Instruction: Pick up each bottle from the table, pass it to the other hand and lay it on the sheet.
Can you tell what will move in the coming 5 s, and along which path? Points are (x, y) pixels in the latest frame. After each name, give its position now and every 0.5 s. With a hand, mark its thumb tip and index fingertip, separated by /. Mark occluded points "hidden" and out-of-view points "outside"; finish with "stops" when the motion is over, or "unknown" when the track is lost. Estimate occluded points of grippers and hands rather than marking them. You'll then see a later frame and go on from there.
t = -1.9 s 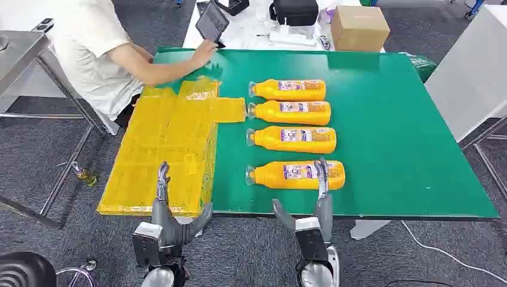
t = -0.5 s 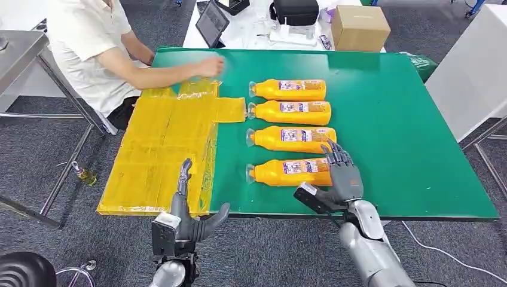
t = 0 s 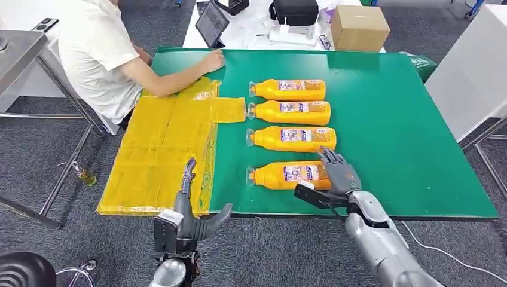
orange bottle: (298, 175) (299, 171) (298, 172) (277, 168) (245, 170) (207, 190) (204, 185) (192, 176) (180, 167) (176, 164) (181, 170)
left robot hand: (230, 205)/(193, 159) (231, 204)/(195, 159) (231, 202)/(197, 159) (229, 202)/(199, 164) (226, 201)/(202, 165) (224, 194)/(200, 160) (219, 191)/(195, 167) (207, 185)/(182, 159) (196, 180)/(169, 152) (192, 177)/(168, 147) (199, 178)/(185, 146)
right robot hand: (307, 187)/(320, 151) (311, 183)/(319, 155) (313, 184)/(319, 159) (295, 191)/(302, 160) (266, 202)/(273, 166) (235, 225)/(234, 180) (231, 232)/(237, 173) (271, 213)/(291, 158) (311, 194)/(346, 144) (330, 183)/(370, 136) (316, 183)/(349, 140)

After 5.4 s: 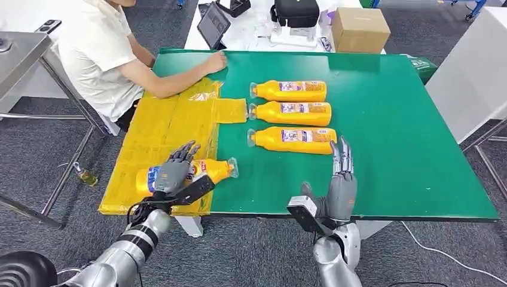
orange bottle: (185, 175) (188, 177) (190, 178) (190, 178) (190, 178) (187, 142) (184, 105) (192, 83) (194, 78) stops
orange bottle: (293, 140) (293, 140) (295, 142) (303, 152) (311, 163) (314, 162) (317, 161) (289, 155) (263, 161) (238, 169) (216, 177)
left robot hand: (204, 179)/(198, 146) (215, 187)/(204, 143) (222, 190)/(203, 140) (214, 180)/(174, 136) (205, 169)/(145, 132) (213, 174)/(157, 134) (222, 178)/(169, 136) (233, 190)/(198, 148) (237, 190)/(209, 149) (239, 189)/(215, 147) (240, 189)/(220, 148)
right robot hand: (305, 184)/(333, 143) (308, 186)/(335, 146) (310, 186)/(336, 147) (312, 181)/(333, 143) (314, 177)/(330, 138) (320, 174)/(331, 144) (326, 171)/(332, 150) (300, 182)/(309, 151) (277, 195)/(283, 156) (253, 207)/(256, 162) (234, 218)/(233, 166)
person's right hand: (219, 53)/(224, 55) (218, 51)/(224, 51) (223, 59)/(229, 59) (250, 106)/(251, 115) (276, 154)/(274, 170) (242, 127)/(242, 143) (208, 100)/(211, 116) (223, 82)/(226, 96) (227, 85)/(230, 96) (228, 92)/(232, 100) (228, 98)/(233, 104)

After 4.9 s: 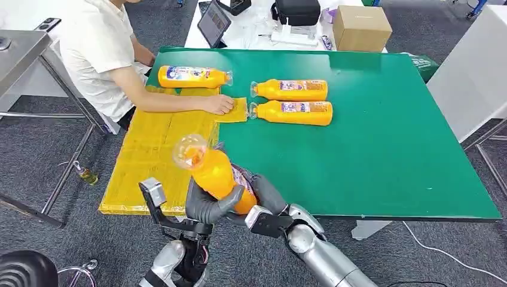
orange bottle: (217, 176) (214, 183) (205, 183) (193, 179) (194, 174) (199, 170) (201, 170) (200, 162) (194, 141) (187, 119) (185, 102)
orange bottle: (292, 113) (292, 113) (292, 113) (292, 113) (292, 113) (292, 113) (296, 115) (300, 124) (302, 143) (304, 163) (309, 166)
left robot hand: (241, 187)/(220, 145) (236, 196)/(219, 159) (223, 198)/(211, 162) (206, 197)/(200, 158) (209, 189)/(204, 153) (217, 179)/(211, 148) (216, 178)/(206, 137) (215, 177)/(198, 131) (213, 177)/(188, 133) (212, 176)/(177, 135) (212, 176)/(173, 137)
right robot hand: (234, 217)/(234, 166) (233, 222)/(227, 165) (243, 217)/(243, 154) (262, 204)/(273, 135) (270, 195)/(284, 128) (275, 186)/(288, 125) (274, 187)/(288, 128) (278, 187)/(291, 132) (287, 185)/(299, 138) (296, 183)/(308, 144) (303, 179)/(315, 148)
person's right hand: (228, 98)/(233, 104) (228, 98)/(233, 104) (228, 98)/(233, 104) (228, 98)/(233, 104) (228, 98)/(233, 104) (228, 98)/(234, 104) (255, 103)/(260, 110) (264, 106)/(268, 115) (244, 107)/(248, 119) (224, 108)/(228, 122) (217, 99)/(221, 112)

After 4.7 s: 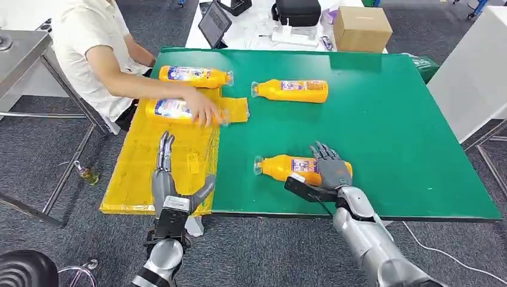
orange bottle: (185, 111) (186, 96) (185, 91) stops
orange bottle: (305, 171) (312, 163) (303, 157) (269, 158) (239, 163) (219, 170) (210, 170) (203, 169) (196, 168) (188, 170) (193, 171)
orange bottle: (290, 90) (290, 90) (290, 90) (290, 90) (290, 90) (290, 90) (290, 90) (290, 90) (290, 91) (292, 91) (299, 135)
left robot hand: (212, 176)/(173, 136) (212, 177)/(173, 137) (214, 177)/(174, 138) (227, 182)/(196, 145) (236, 183)/(214, 149) (239, 180)/(220, 146) (229, 181)/(212, 146) (215, 184)/(201, 147) (204, 186)/(193, 148) (201, 184)/(196, 153) (210, 188)/(208, 150)
right robot hand: (299, 182)/(311, 147) (306, 176)/(317, 149) (307, 174)/(314, 149) (280, 184)/(285, 152) (251, 194)/(255, 156) (235, 200)/(235, 160) (232, 211)/(233, 165) (234, 223)/(237, 171) (237, 230)/(242, 173) (250, 216)/(254, 161) (257, 209)/(264, 157)
person's right hand: (215, 108)/(220, 123) (217, 93)/(222, 105) (210, 112)/(215, 119) (206, 122)/(212, 127) (206, 121)/(211, 127) (206, 121)/(211, 127) (218, 108)/(223, 113) (233, 91)/(238, 96) (250, 78)/(254, 83) (271, 82)/(279, 88) (274, 120)/(278, 131)

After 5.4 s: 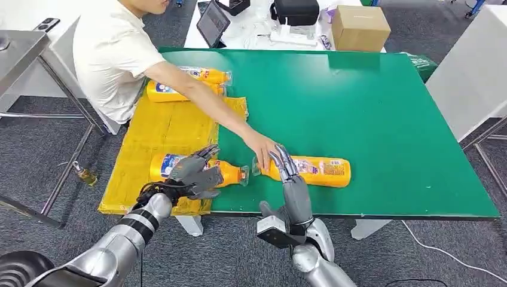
orange bottle: (196, 172) (184, 164) (175, 148) (182, 110) stops
orange bottle: (304, 170) (304, 171) (303, 171) (303, 170) (302, 164) (302, 163) (302, 163) (301, 163) (299, 163) (291, 164) (280, 164)
left robot hand: (217, 192)/(217, 147) (214, 183)/(193, 140) (215, 178)/(176, 134) (224, 185)/(186, 138) (225, 185)/(188, 137) (228, 185)/(190, 136) (229, 185)/(191, 135) (230, 185)/(192, 134) (231, 185)/(193, 133) (230, 185)/(190, 133) (229, 186)/(187, 136)
right robot hand: (263, 204)/(271, 153) (278, 198)/(290, 155) (292, 192)/(308, 155) (302, 184)/(319, 151) (308, 178)/(321, 152) (313, 180)/(326, 151) (315, 182)/(327, 151) (315, 183)/(325, 152) (315, 185)/(323, 156) (310, 190)/(317, 160) (296, 196)/(306, 162)
person's right hand: (277, 150)/(278, 165) (233, 150)/(230, 167) (199, 140)/(193, 158) (206, 92)/(203, 105) (217, 38)/(221, 38) (212, 31)/(215, 28) (208, 29)/(211, 26) (201, 25)/(204, 20) (167, 29)/(172, 26) (153, 48)/(158, 48) (160, 48)/(166, 47)

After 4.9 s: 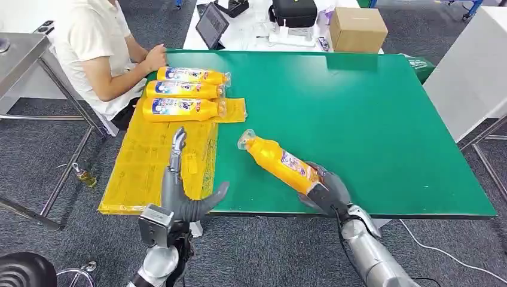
orange bottle: (283, 166) (271, 158) (235, 167) (213, 175) (206, 179) (202, 177) (200, 174) (200, 173) (200, 172) (198, 164) (203, 173)
left robot hand: (227, 183)/(184, 133) (235, 197)/(201, 147) (243, 196)/(212, 157) (245, 199)/(223, 145) (239, 202)/(224, 149) (233, 200)/(219, 160) (229, 196)/(215, 157) (216, 191)/(206, 156) (202, 187)/(198, 154) (204, 174)/(198, 143) (212, 179)/(206, 146)
right robot hand: (300, 197)/(308, 163) (281, 196)/(296, 159) (255, 205)/(264, 163) (240, 216)/(244, 169) (234, 222)/(235, 169) (231, 228)/(234, 166) (239, 228)/(241, 170) (258, 215)/(255, 162) (276, 201)/(269, 154) (278, 195)/(271, 151) (279, 193)/(273, 151)

